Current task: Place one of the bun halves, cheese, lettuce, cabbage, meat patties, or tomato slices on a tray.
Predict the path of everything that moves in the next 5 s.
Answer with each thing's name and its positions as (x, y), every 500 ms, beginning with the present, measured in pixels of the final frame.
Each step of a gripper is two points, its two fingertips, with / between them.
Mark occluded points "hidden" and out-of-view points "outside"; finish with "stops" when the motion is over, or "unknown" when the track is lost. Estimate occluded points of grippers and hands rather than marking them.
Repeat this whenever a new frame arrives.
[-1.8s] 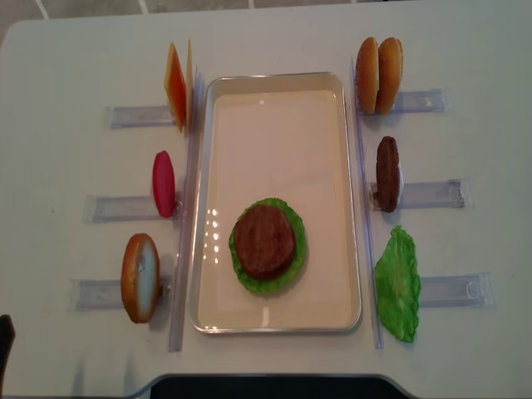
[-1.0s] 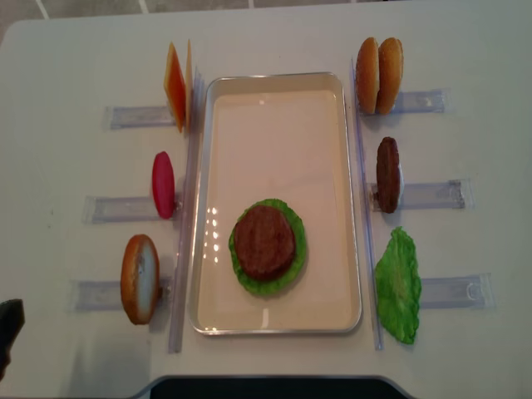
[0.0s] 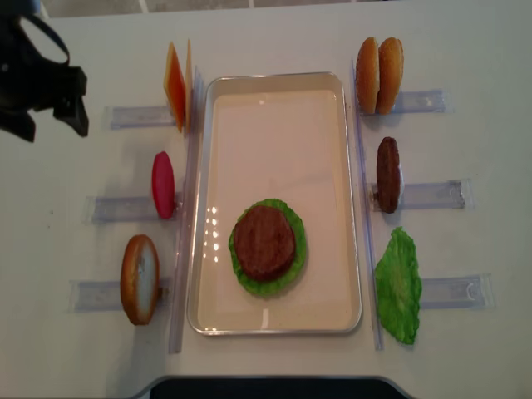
orange cheese slice: (189, 86) (189, 86) (189, 86) (189, 86) (189, 86) (189, 86) (189, 86) (190, 88) (201, 87) (214, 87) (226, 86)
black gripper: (32, 141)/(86, 136) (69, 107)/(117, 99) (105, 74)/(148, 62) (156, 62)/(199, 51) (167, 57)/(209, 45) (172, 72)/(213, 62) (184, 79)/(205, 75) (192, 78)/(198, 76) (197, 77)/(203, 74) (202, 75)/(207, 71) (207, 73)/(212, 68)

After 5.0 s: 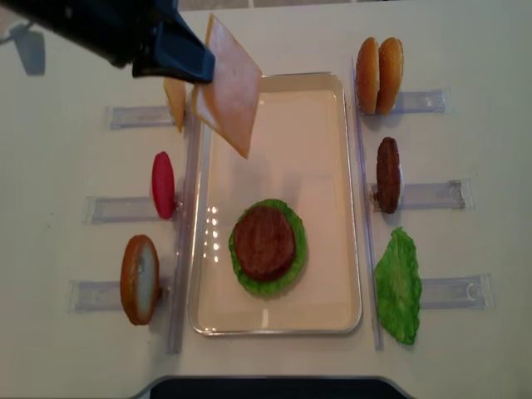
orange cheese slice: (227, 86) (262, 183) (275, 210) (270, 220) (262, 230) (257, 232) (255, 233) (256, 238) (257, 240) (252, 240) (252, 244)
black gripper: (208, 73)/(213, 68) (240, 177)/(244, 174) (256, 204)/(259, 201) (251, 213)/(254, 210) (244, 222)/(247, 219) (240, 223)/(243, 221) (238, 225)/(241, 223) (240, 230)/(243, 227) (240, 231)/(244, 229) (228, 228)/(244, 220) (216, 217)/(243, 205)

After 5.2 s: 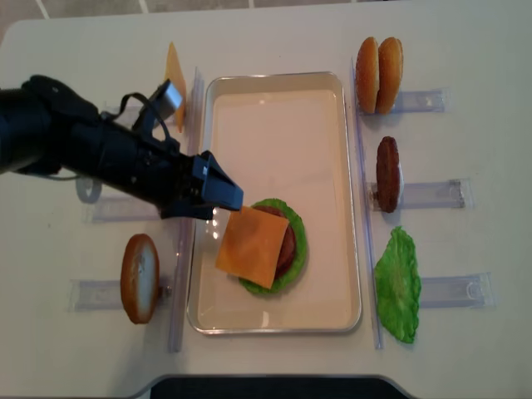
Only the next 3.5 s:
black gripper: (213, 213)/(242, 200) (163, 142)/(202, 141) (64, 130)/(116, 145) (21, 131)/(77, 141) (2, 167)/(52, 168) (0, 239)/(34, 233) (4, 326)/(49, 320) (1, 323)/(45, 315)

